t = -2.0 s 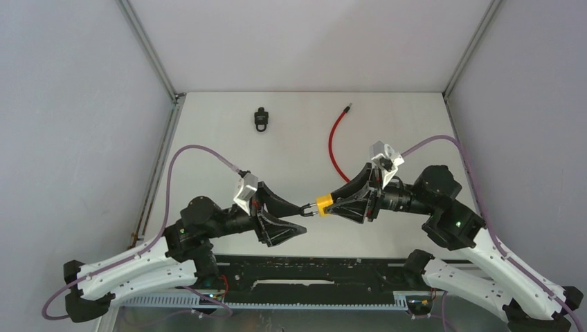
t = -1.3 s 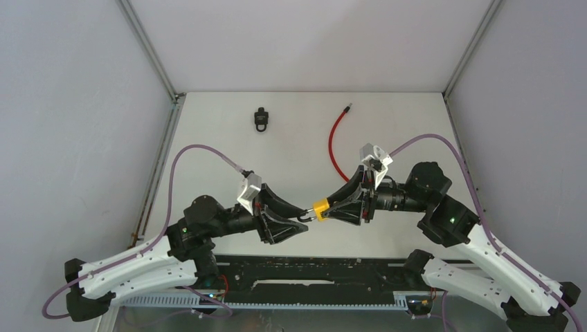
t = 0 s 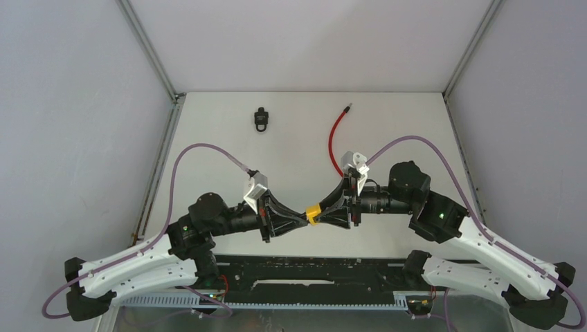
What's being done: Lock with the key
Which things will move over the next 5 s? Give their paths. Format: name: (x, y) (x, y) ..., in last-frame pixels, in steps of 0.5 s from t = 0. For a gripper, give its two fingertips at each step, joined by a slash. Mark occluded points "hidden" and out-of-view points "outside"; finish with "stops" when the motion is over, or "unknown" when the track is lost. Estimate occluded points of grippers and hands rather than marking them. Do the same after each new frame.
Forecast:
yellow padlock: (313, 215) (312, 216) (309, 216) (305, 219) (306, 223) (308, 226) (308, 226) (307, 224) (295, 213) (284, 202) (277, 205)
bunch of silver keys: hidden hidden (322, 214) (321, 217) (322, 222) (324, 225) (324, 225) (324, 223) (324, 212) (325, 200) (326, 209)
robot's left gripper: (309, 221)/(309, 221) (308, 223)/(308, 223) (304, 221)/(304, 221) (294, 220)/(294, 220) (300, 229)/(300, 229) (299, 229)/(299, 229) (299, 229)/(299, 229) (298, 228)/(298, 228) (291, 226)/(291, 226) (276, 208)/(276, 208) (264, 211)/(264, 211)
robot's right gripper: (313, 217)/(314, 209) (312, 220)/(313, 211) (313, 224)/(315, 207) (328, 217)/(331, 199) (325, 218)/(326, 210) (321, 221)/(321, 214) (320, 221)/(320, 220) (322, 219)/(322, 219) (333, 214)/(333, 214) (321, 194)/(321, 194) (326, 208)/(326, 208)

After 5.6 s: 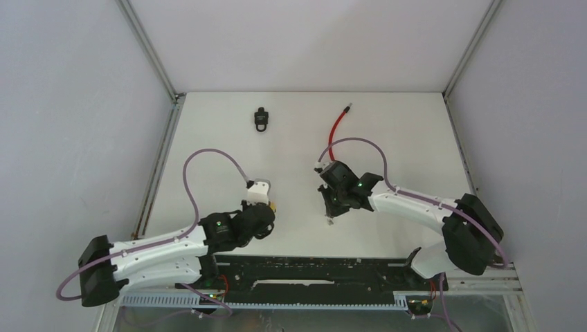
yellow padlock: (271, 208) (282, 216) (293, 224) (298, 228) (300, 230) stops
bunch of silver keys: (328, 219) (331, 222) (331, 225) (327, 231) (326, 228) (327, 228) (327, 231) (326, 231) (325, 231) (322, 231) (318, 232)
robot's left gripper: (267, 215)/(267, 215) (276, 205)/(276, 205) (286, 229)/(286, 229) (292, 232)/(292, 232) (291, 233)/(291, 233) stops
robot's right gripper: (329, 213)/(329, 213) (336, 184)/(336, 184) (331, 215)/(331, 215) (323, 228)/(323, 228) (326, 223)/(326, 223) (327, 223)/(327, 223) (326, 227)/(326, 227) (325, 226)/(325, 226) (323, 227)/(323, 227) (317, 230)/(317, 230) (316, 230)/(316, 230)

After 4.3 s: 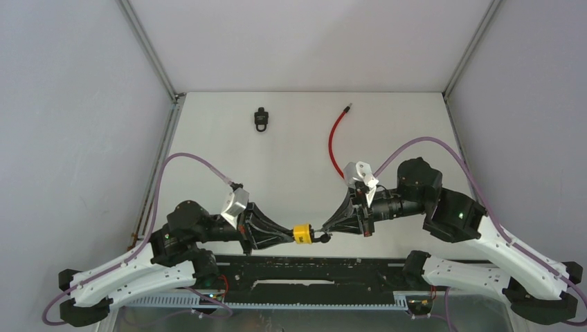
yellow padlock: (303, 234) (303, 233) (301, 231) (290, 215) (278, 203) (274, 211) (271, 217) stops
bunch of silver keys: (324, 231) (320, 232) (322, 229) (328, 215) (328, 205) (326, 208) stops
robot's left gripper: (295, 236)/(295, 236) (295, 235)/(295, 235) (295, 235)/(295, 235) (284, 218)/(284, 218) (269, 216)/(269, 216) (269, 219)/(270, 219) (262, 221)/(273, 219) (249, 222)/(272, 219) (240, 203)/(264, 197) (239, 146)/(262, 139) (244, 117)/(266, 113)
robot's right gripper: (321, 228)/(321, 228) (316, 230)/(316, 230) (316, 229)/(316, 229) (332, 203)/(332, 203) (331, 211)/(331, 211) (324, 203)/(331, 202) (336, 195)/(345, 195) (364, 189)/(372, 191) (360, 194)/(369, 196) (356, 202)/(363, 202) (361, 208)/(367, 208)

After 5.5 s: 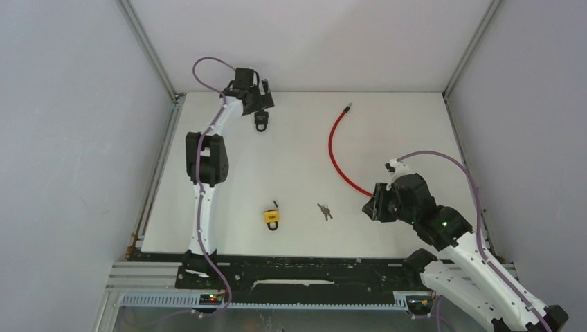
black padlock with key: (261, 119) (261, 119) (262, 119) (262, 119) (264, 123) (268, 140) (272, 154) stops
robot's left gripper: (251, 111)/(272, 105) (254, 120)/(268, 113) (255, 123)/(267, 116) (256, 122)/(265, 118) (258, 124)/(265, 121) (264, 145)/(269, 143) (275, 168)/(276, 168) (259, 158)/(279, 153) (261, 152)/(279, 145) (262, 157)/(278, 151) (265, 156)/(278, 152)

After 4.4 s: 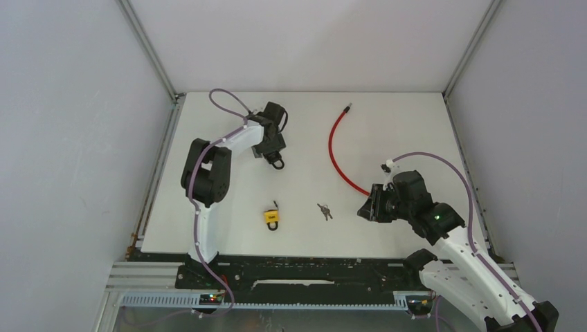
black padlock with key: (273, 158) (274, 158) (279, 166) (291, 185) (297, 197) (300, 203) (299, 196) (293, 195) (297, 200) (307, 201) (312, 201)
robot's left gripper: (262, 155)/(278, 150) (265, 157)/(278, 152) (272, 160)/(286, 158) (292, 189)/(305, 193) (291, 193)/(305, 198) (296, 201)/(308, 206) (300, 193)/(311, 202) (287, 192)/(296, 205) (288, 193)/(297, 208) (294, 198)/(302, 213) (300, 197)/(308, 213)
robot's right gripper: (359, 212)/(364, 212) (359, 212)/(364, 212) (358, 211)/(363, 212) (358, 211)/(363, 212) (357, 211)/(362, 211) (355, 207)/(360, 207) (354, 186)/(360, 184) (347, 189)/(351, 179) (325, 204)/(331, 186) (310, 200)/(321, 191) (303, 207)/(312, 200)

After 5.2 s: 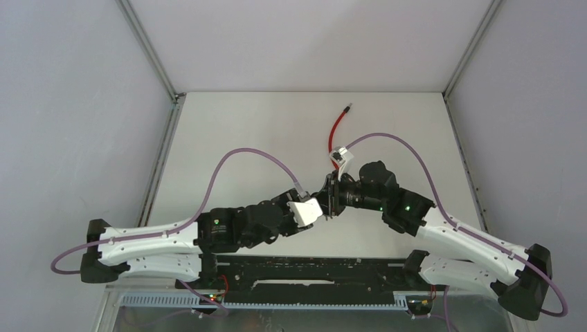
black padlock with key: (314, 202) (315, 203) (315, 205) (316, 206) (317, 208) (318, 209) (319, 210) (320, 212) (320, 213) stops
robot's left gripper: (300, 197)/(308, 213) (275, 176)/(290, 197) (282, 187)/(293, 205) (301, 199)/(308, 218) (309, 213)/(310, 215) (310, 213)/(310, 213) (307, 209)/(309, 213) (311, 206)/(319, 228) (314, 213)/(318, 227) (317, 223)/(318, 224) (317, 219)/(319, 227)
robot's right gripper: (305, 205)/(307, 204) (326, 191)/(330, 187) (329, 204)/(330, 198) (330, 212)/(330, 204) (330, 216)/(329, 207) (331, 212)/(330, 204) (329, 207)/(331, 200) (330, 206)/(331, 198) (328, 216)/(327, 207) (327, 218)/(327, 208) (326, 221)/(325, 211)

